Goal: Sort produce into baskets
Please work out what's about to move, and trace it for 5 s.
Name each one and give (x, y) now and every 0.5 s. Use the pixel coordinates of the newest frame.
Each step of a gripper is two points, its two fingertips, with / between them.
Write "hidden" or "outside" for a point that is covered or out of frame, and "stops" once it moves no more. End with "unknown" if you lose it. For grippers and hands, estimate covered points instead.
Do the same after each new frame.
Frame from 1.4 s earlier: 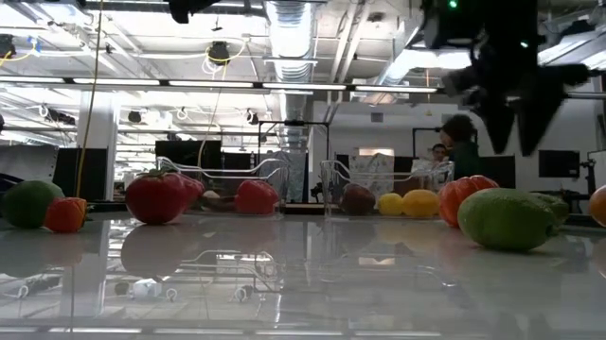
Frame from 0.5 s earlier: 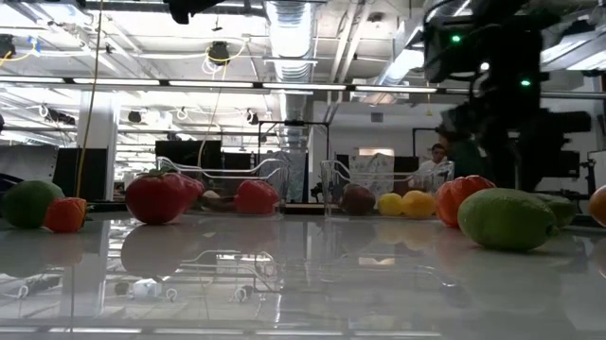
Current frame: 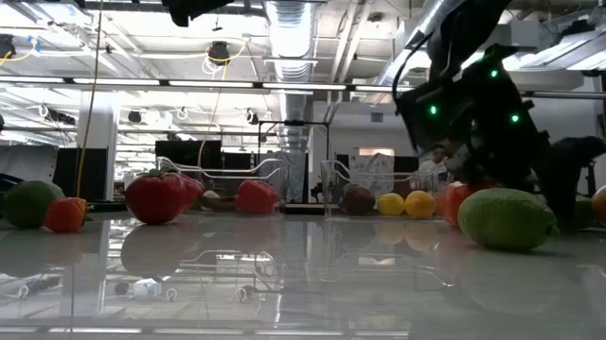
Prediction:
green cucumber: (572, 212) (488, 168) (405, 124) (318, 93) (249, 136) (237, 190) (234, 201) stops
light green lime: (507, 219) (507, 219) (507, 219) (507, 219) (507, 219) (507, 219) (507, 219) (508, 219) (515, 218) (504, 208) (444, 164)
robot's right gripper: (571, 215)/(534, 206) (547, 215)/(522, 206) (463, 126)/(455, 119) (294, 64)/(301, 66) (242, 113)/(254, 112) (280, 92)/(292, 99) (393, 120)/(396, 131) (487, 138)/(466, 166) (519, 190)/(494, 183) (544, 240)/(516, 219) (442, 177)/(435, 164)

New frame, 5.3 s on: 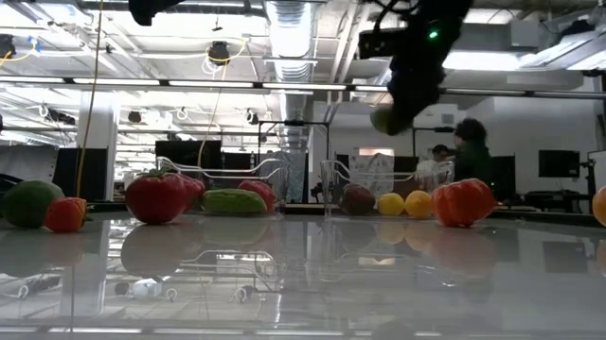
light green lime: (389, 119) (390, 158) (390, 197) (386, 205) (382, 205) stops
yellow-orange bell pepper: (603, 206) (603, 206) (603, 206) hidden hidden hidden (598, 207) (525, 169) (366, 124) (270, 120) (256, 138)
robot's left gripper: outside outside outside outside outside outside outside outside outside outside (204, 16)/outside
robot's right gripper: (392, 133)/(395, 122) (404, 151)/(411, 142) (458, 144)/(458, 136) (570, 138)/(556, 131) outside outside outside (548, 159)/(534, 150) (363, 113)/(369, 109) (260, 95)/(272, 95) (263, 83)/(280, 85)

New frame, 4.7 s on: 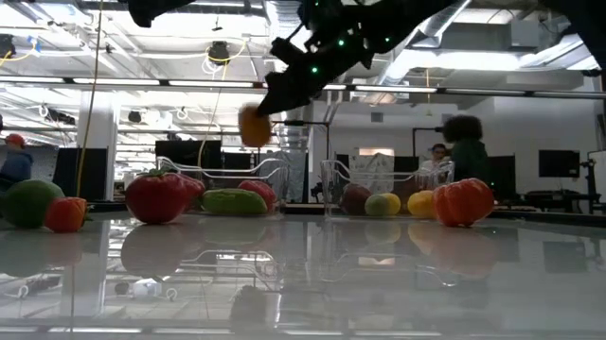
light green lime: (378, 205) (378, 205) (378, 205) (378, 205) (378, 205) (378, 205) (378, 205) (384, 205) (393, 205) stops
yellow-orange bell pepper: (255, 126) (257, 147) (259, 168) (260, 180) stops
red tomato: (156, 197) (156, 197) (156, 197) (157, 197) (172, 190) (227, 155) (320, 111) (345, 155) (345, 198) stops
robot's left gripper: outside (219, 24)/(217, 1) (190, 122)/(188, 111) (168, 178)/(164, 185) (164, 198)/(157, 209) (236, 152)/(240, 155) (316, 106)/(330, 94) (343, 143)/(361, 141) (363, 112)/(380, 111) (338, 86)/(352, 86) (284, 57)/(290, 45)
robot's right gripper: (259, 111)/(273, 110) (287, 77)/(300, 81) (340, 48)/(350, 58) (358, 46)/(368, 57) (360, 49)/(370, 58) (398, 19)/(406, 33) (413, 46)/(423, 58) (418, 66)/(428, 78) (432, 93)/(444, 102) (428, 167)/(445, 157) (432, 191)/(453, 184)

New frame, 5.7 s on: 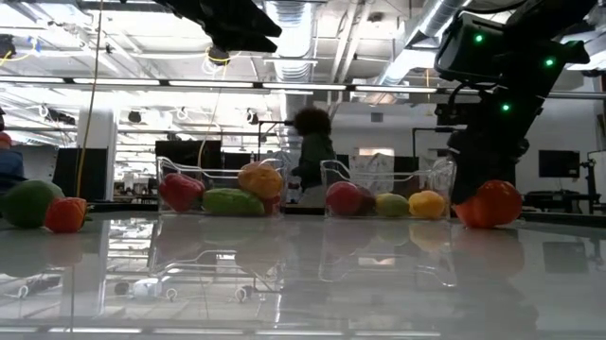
red-orange bell pepper: (487, 204) (474, 195) (370, 123) (292, 118) (250, 140) (205, 184) (194, 191) stops
dark green lime: (33, 204) (33, 204) (33, 204) (33, 204) (33, 204) (33, 204) (32, 204) (29, 205) (35, 201) (112, 174) (277, 127)
robot's left gripper: (277, 50)/(282, 37) (278, 46)/(286, 31) (276, 17)/outside (248, 20)/outside (232, 33)/(229, 6) (179, 77)/(169, 49) (76, 152)/(53, 139) (57, 187)/(16, 199) (39, 206)/outside (116, 178)/(97, 188) (284, 120)/(289, 118)
robot's right gripper: (457, 202)/(475, 195) (440, 190)/(456, 185) (349, 104)/(364, 112) (272, 102)/(289, 110) (241, 117)/(261, 126) (258, 83)/(273, 95) (288, 68)/(301, 83) (312, 85)/(323, 98) (314, 74)/(326, 87) (336, 73)/(349, 81) (373, 79)/(387, 86)

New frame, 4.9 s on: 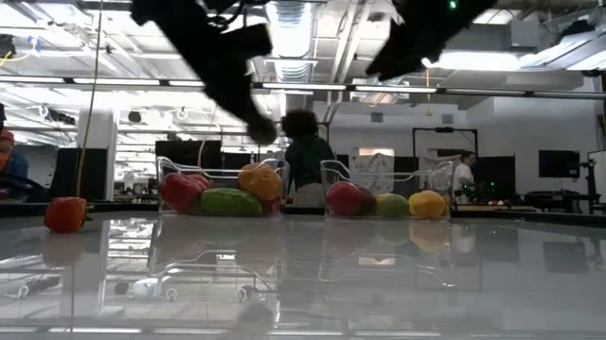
light green lime: (394, 206) (394, 206) (390, 206) (385, 205) stops
red tomato: (344, 198) (344, 198) (349, 199) (354, 199) stops
dark green lime: (262, 131) (335, 112) (358, 146) (381, 180) (400, 207) stops
red strawberry: (66, 214) (66, 214) (66, 214) (66, 214) (66, 214) (66, 214) (69, 214) (71, 214) (102, 200) (207, 157) (328, 108)
robot's left gripper: (262, 137)/(264, 138) (332, 112)/(344, 110) (351, 129)/(371, 128) (325, 88)/(330, 81) (140, 139)/(90, 131) (95, 197)/(35, 209) (90, 205)/(59, 214) (85, 206)/(65, 212) (101, 195)/(92, 198) (259, 157)/(258, 158) (326, 105)/(330, 104)
robot's right gripper: (367, 71)/(380, 80) (397, 48)/(412, 61) (424, 45)/(436, 63) (431, 41)/(441, 62) (421, 37)/(432, 59) (415, 37)/(426, 57) (415, 37)/(426, 57) (415, 37)/(426, 57) (415, 36)/(426, 56) (414, 32)/(425, 53) (413, 31)/(425, 50)

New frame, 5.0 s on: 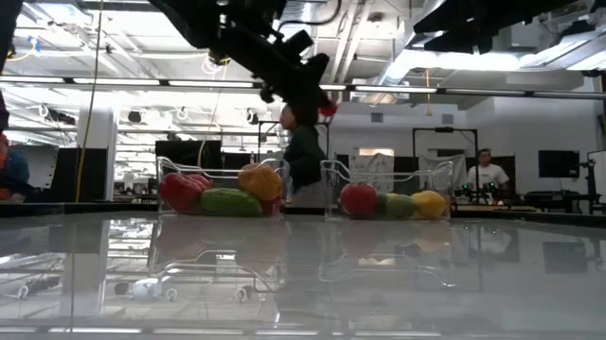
red strawberry: (328, 108) hidden (339, 207) stops
robot's left gripper: (326, 105)/(330, 104) (350, 126)/(358, 126) (325, 112)/(334, 113) (254, 79)/(256, 73) (192, 57)/(187, 46) (175, 57)/(171, 49) (163, 70)/(157, 63) (146, 89)/(138, 82) (137, 114)/(130, 107) (145, 116)/(141, 109) (152, 82)/(147, 74)
robot's right gripper: (413, 31)/(425, 50) (414, 34)/(425, 50) (426, 24)/(432, 46) (447, 25)/(449, 52) (468, 27)/(463, 59) (467, 49)/(462, 80) (463, 68)/(460, 94) (462, 102)/(461, 121) stops

